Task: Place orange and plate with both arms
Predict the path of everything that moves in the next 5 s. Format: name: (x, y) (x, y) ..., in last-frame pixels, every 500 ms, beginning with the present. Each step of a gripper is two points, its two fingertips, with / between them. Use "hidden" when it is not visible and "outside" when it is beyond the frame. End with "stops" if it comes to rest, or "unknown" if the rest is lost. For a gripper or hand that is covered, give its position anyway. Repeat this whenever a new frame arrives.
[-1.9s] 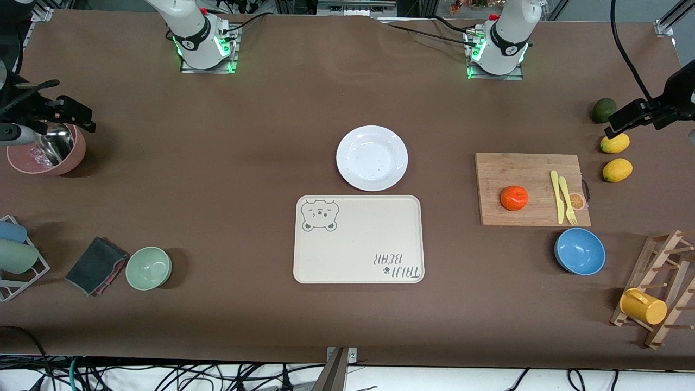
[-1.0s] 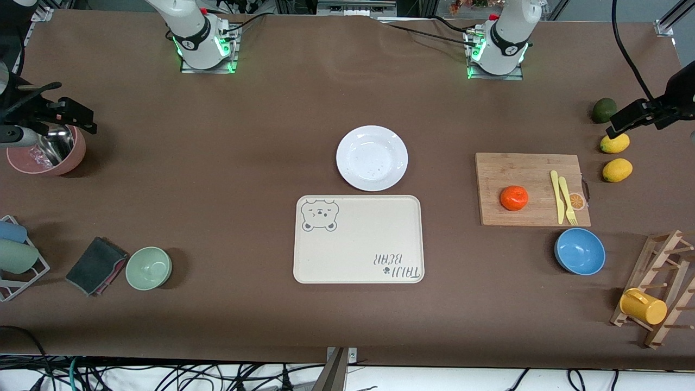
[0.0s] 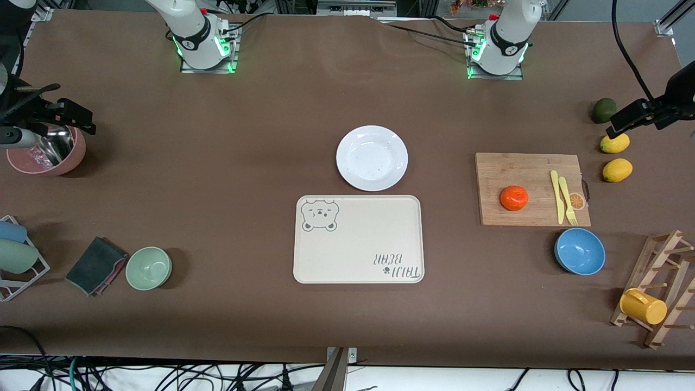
orange: (514, 198) (514, 198) (514, 198) (514, 198) (514, 198) (514, 198) (514, 198) (514, 198) (514, 198) (514, 200) (496, 200)
robot's left gripper: (610, 134)/(654, 125) (610, 134)/(653, 125) (610, 134)/(653, 125) (608, 134)/(652, 126) (597, 135)/(641, 128) (576, 147)/(617, 142) (539, 171)/(573, 166) (518, 186)/(548, 181) (507, 199)/(534, 195) (504, 202)/(525, 198) (494, 205)/(517, 203)

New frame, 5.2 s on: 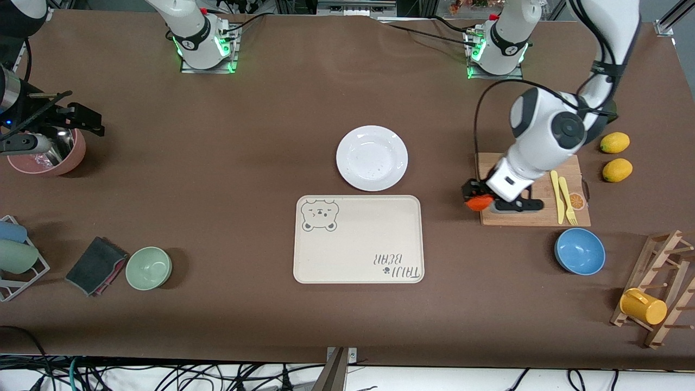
orange: (479, 200) hidden hidden hidden hidden (365, 155) stops
robot's left gripper: (465, 198)/(487, 198) (403, 172)/(426, 174) (360, 153)/(382, 153) (355, 153)/(376, 152) (354, 158)/(379, 157) (383, 183)/(412, 176) (472, 179)/(504, 169) (522, 157)/(557, 146) (564, 150)/(602, 141) (586, 137)/(628, 127) (584, 143)/(626, 133)
robot's right gripper: (58, 134)/(101, 132) (57, 134)/(100, 132) (57, 134)/(100, 132) (56, 134)/(99, 133) (57, 134)/(99, 133) (65, 133)/(107, 131) (140, 132)/(168, 125) (223, 157)/(240, 155) (283, 167)/(300, 163) (308, 166)/(323, 159) (326, 164)/(341, 156)

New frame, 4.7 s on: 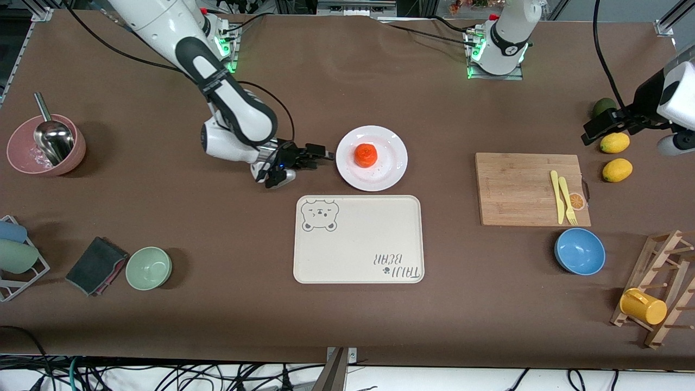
orange: (365, 155) (365, 155) (365, 155) (365, 158) (364, 168) (362, 183) (361, 206) (360, 228) (360, 237) stops
white plate: (371, 157) (371, 157) (371, 157) (372, 159) (371, 168) (370, 185) (369, 209) (367, 232) (367, 241) stops
robot's right gripper: (317, 165)/(333, 157) (330, 165)/(343, 159) (339, 167)/(348, 163) (347, 164)/(348, 163) (345, 168)/(346, 167) (343, 185)/(345, 185) (324, 223)/(325, 223) (333, 237)/(334, 237) (337, 238)/(344, 238) (330, 238)/(350, 233) (328, 239)/(350, 226)

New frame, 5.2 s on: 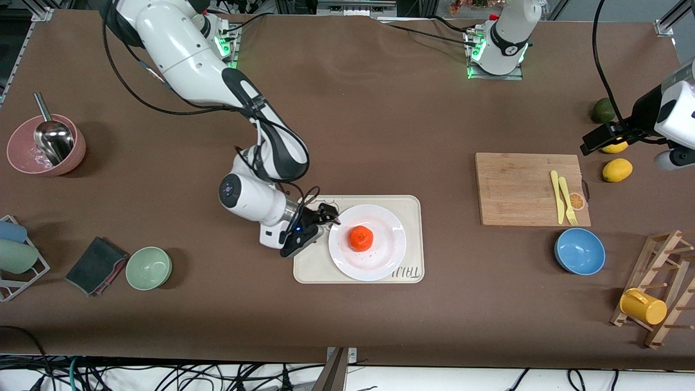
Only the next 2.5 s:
robot's right gripper: (314, 240)/(337, 223) (255, 239)/(280, 219) (158, 217)/(192, 198) (98, 166)/(139, 155) (89, 130)/(129, 123) (62, 137)/(106, 132)

